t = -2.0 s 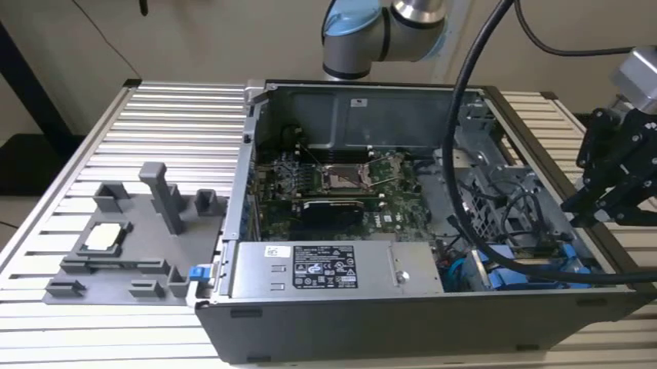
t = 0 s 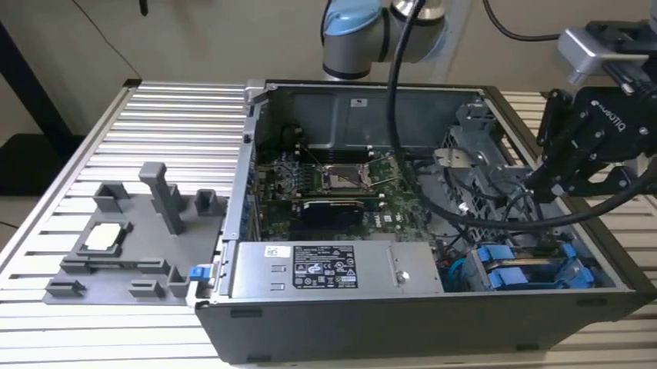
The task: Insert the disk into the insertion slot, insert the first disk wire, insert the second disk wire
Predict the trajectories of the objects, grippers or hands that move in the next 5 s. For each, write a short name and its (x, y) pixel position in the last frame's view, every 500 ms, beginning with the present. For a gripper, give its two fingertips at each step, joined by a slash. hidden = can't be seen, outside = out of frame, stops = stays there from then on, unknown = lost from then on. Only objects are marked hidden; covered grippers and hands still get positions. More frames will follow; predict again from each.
gripper: (532, 186)/(539, 198) (515, 186)/(522, 198) (500, 186)/(506, 199) (493, 187)/(499, 199) (497, 188)/(503, 200) (498, 188)/(504, 200) (495, 189)/(502, 200) (491, 186)/(497, 197) (491, 192)/(498, 202) stops

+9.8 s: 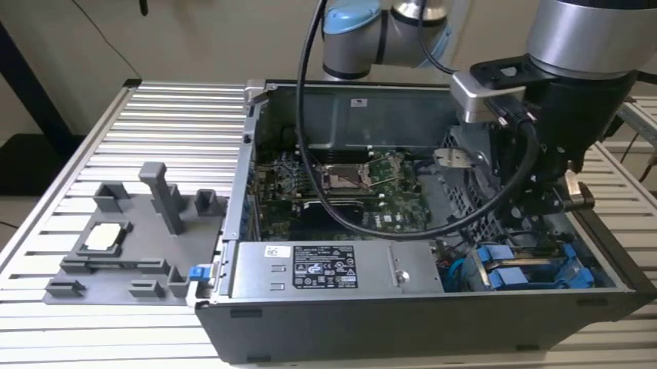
black disk cable: (491, 195) (492, 196) (493, 197) (495, 198) (496, 199) (497, 200) (499, 200) stops
gripper: (507, 217)/(510, 221) (513, 226)/(517, 231) (518, 232)/(521, 237) (515, 227)/(518, 231) (513, 220)/(516, 225) (519, 222)/(522, 227) (523, 225)/(526, 230) (528, 230)/(531, 235) (533, 235)/(536, 240) stops

